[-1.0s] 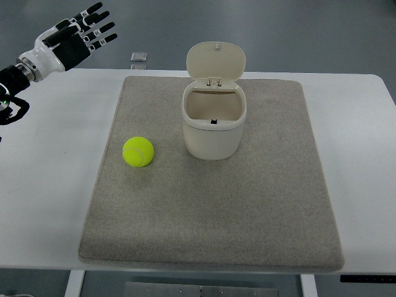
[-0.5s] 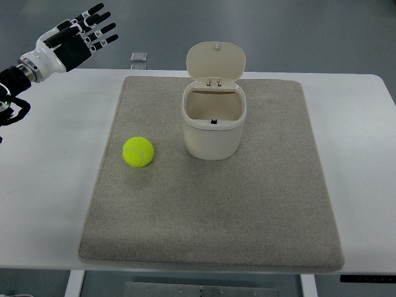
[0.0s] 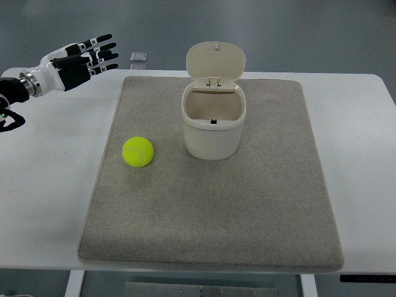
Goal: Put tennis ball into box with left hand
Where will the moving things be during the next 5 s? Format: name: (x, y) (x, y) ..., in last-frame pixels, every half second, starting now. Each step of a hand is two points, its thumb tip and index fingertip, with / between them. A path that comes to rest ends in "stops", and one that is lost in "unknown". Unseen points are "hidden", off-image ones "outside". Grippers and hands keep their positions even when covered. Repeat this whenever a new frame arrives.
yellow tennis ball: (138, 152) (138, 152) (138, 152) (138, 152) (138, 152) (138, 152) (138, 151) (138, 151) (137, 151) (132, 142) (130, 117)
black and white robot hand: (111, 53)/(111, 36) (100, 85)/(104, 47) (93, 123)/(112, 78) (101, 154)/(133, 110) (114, 168)/(152, 130) (124, 172)/(167, 141) (129, 172)/(164, 147) (133, 170)/(159, 152) (134, 168)/(155, 155) (132, 160)/(149, 149) (132, 137)/(150, 125)

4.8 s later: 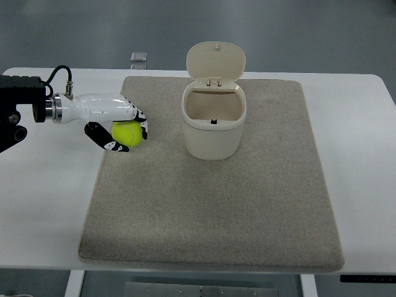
yellow tennis ball: (127, 131) (134, 97) (183, 95) (204, 95) (207, 107) (205, 119) stops
black and white robot hand: (128, 150)/(145, 139) (137, 118)/(156, 106) (182, 116)/(203, 107) (202, 116)/(223, 108) (198, 114)/(227, 102) (177, 114)/(217, 90) (128, 103)/(159, 52) (113, 52)/(104, 0) (108, 44)/(99, 6) (111, 30)/(105, 20) (108, 28)/(105, 18)

